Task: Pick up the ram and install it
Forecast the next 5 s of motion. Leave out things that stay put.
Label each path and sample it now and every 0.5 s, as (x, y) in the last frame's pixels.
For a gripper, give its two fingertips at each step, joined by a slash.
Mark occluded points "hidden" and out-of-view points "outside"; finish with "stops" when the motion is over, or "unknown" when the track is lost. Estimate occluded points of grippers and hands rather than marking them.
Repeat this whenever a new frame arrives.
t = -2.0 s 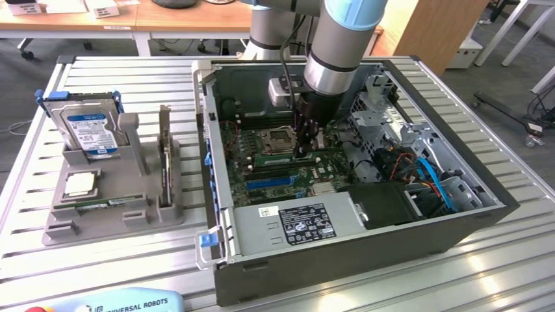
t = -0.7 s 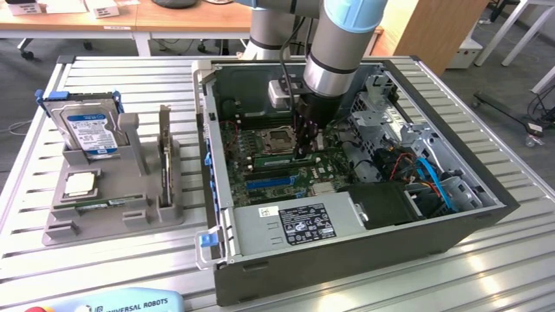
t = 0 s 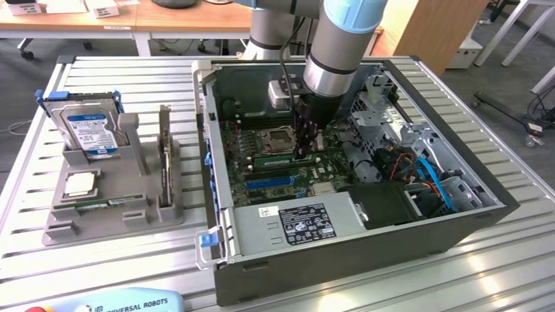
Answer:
gripper: (298, 157)/(298, 157) (298, 157)/(298, 158) (298, 155)/(299, 159) (297, 154)/(299, 160) (298, 153)/(300, 159) (298, 150)/(301, 156) (300, 145)/(302, 151) (301, 140)/(304, 146) (302, 136)/(305, 142) stops

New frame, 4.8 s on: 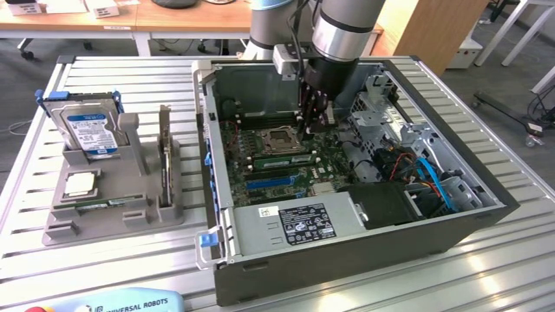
gripper: (303, 133)/(306, 139) (303, 133)/(306, 139) (303, 133)/(306, 139) (304, 136)/(305, 136) (304, 136)/(304, 136) (305, 136)/(305, 136) (310, 135)/(310, 136) (316, 135)/(316, 135) (321, 134)/(321, 135) stops

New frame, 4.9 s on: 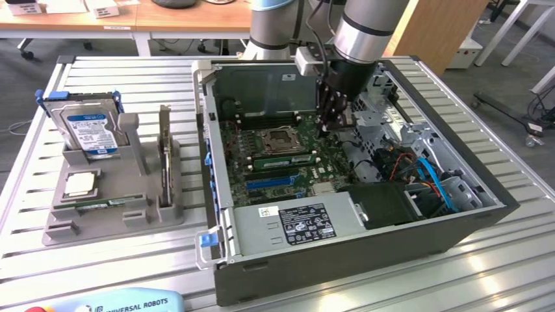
gripper: (321, 135)/(321, 136) (320, 137)/(320, 137) (320, 139)/(320, 139) (319, 141)/(319, 141) (319, 142)/(319, 142) (318, 144)/(318, 144) stops

